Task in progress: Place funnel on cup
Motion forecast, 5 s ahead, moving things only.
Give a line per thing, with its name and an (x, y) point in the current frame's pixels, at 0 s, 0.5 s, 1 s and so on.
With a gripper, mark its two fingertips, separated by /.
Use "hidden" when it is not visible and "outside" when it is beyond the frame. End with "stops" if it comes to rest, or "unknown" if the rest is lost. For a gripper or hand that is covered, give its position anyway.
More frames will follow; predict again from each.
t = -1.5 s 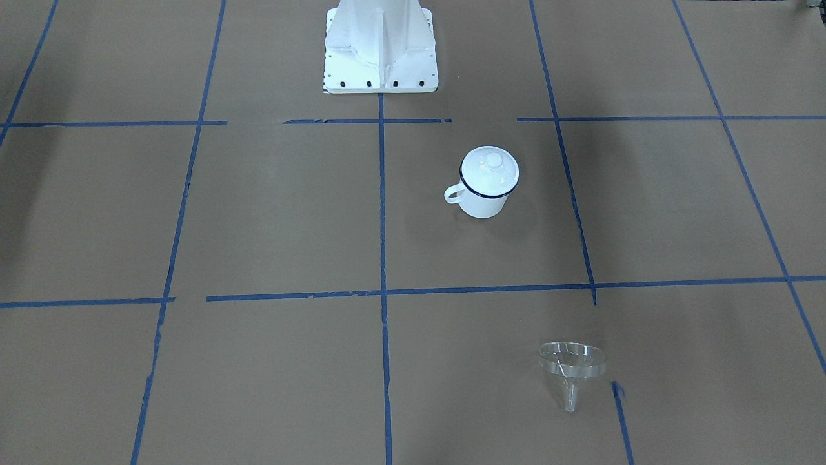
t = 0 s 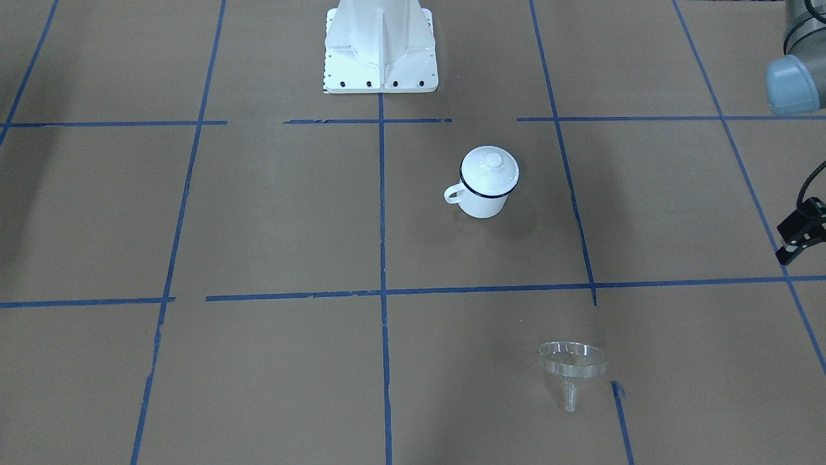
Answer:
white round lid with knob: (489, 169) (489, 169) (489, 169) (489, 169) (489, 169) (489, 169) (489, 169) (489, 169) (489, 169) (488, 169) (512, 168)
robot's left gripper: outside/(782, 260) (723, 230)/(668, 229) (571, 164)/(523, 165) (521, 148)/(475, 156) (519, 153)/(475, 161) (516, 163)/(476, 170) (516, 164)/(476, 171) (511, 164)/(475, 170) (500, 165)/(482, 168) (499, 165)/(483, 167) (511, 161)/(494, 163)

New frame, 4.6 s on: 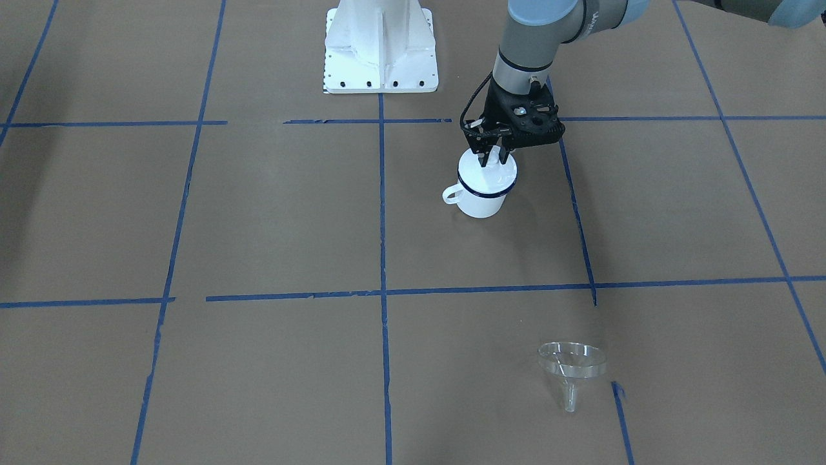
white round lid with knob: (488, 169) (517, 168) (546, 166) (566, 166) (552, 166) stops
robot's left gripper: (499, 164)/(483, 166) (521, 158)/(504, 160) (584, 137)/(567, 137) (578, 160)/(563, 159) (558, 162)/(544, 162) (557, 163)/(543, 163) (559, 163)/(537, 162) (596, 177)/(557, 179) (598, 212)/(575, 227) (561, 277)/(560, 304) (565, 318)/(573, 346)

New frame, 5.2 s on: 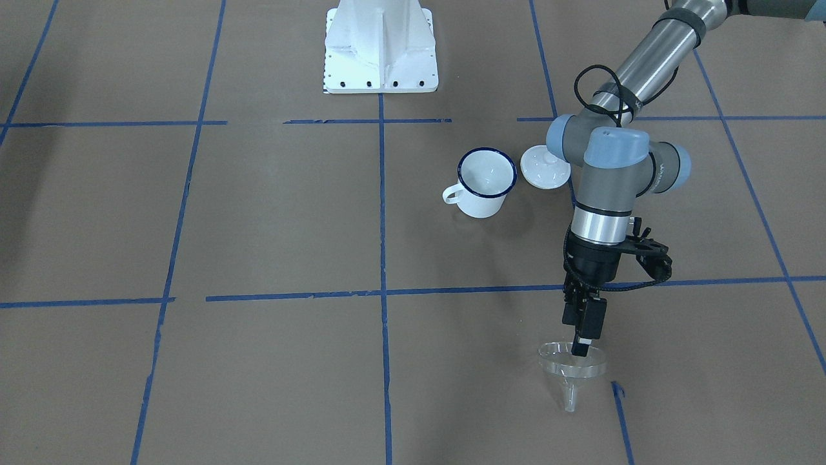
clear funnel: (572, 369) (572, 369) (572, 369) (572, 370) (576, 372) (579, 374) (563, 312) (541, 238) (519, 194) (498, 150) (492, 154)
robot's left gripper: (569, 325)/(578, 353) (577, 343)/(587, 372) (577, 359)/(584, 377) (580, 363)/(587, 381) (579, 371)/(582, 378) (587, 380)/(587, 381) (573, 345)/(573, 346) (545, 221)/(544, 222) (499, 140)/(498, 141) (469, 144)/(467, 144) (469, 164)/(467, 164)

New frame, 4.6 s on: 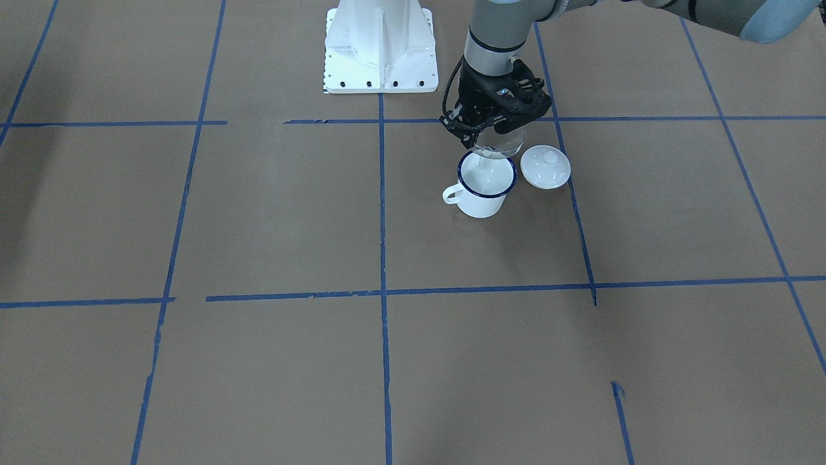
clear funnel: (494, 142) (491, 157) (489, 167) stops
robot's left gripper: (468, 147)/(467, 147) (468, 167)/(467, 168) (467, 174)/(466, 174) (468, 176)/(465, 177) (487, 168)/(452, 182) (531, 172)/(485, 183) (700, 192)/(645, 189) outside/(816, 156) outside outside outside

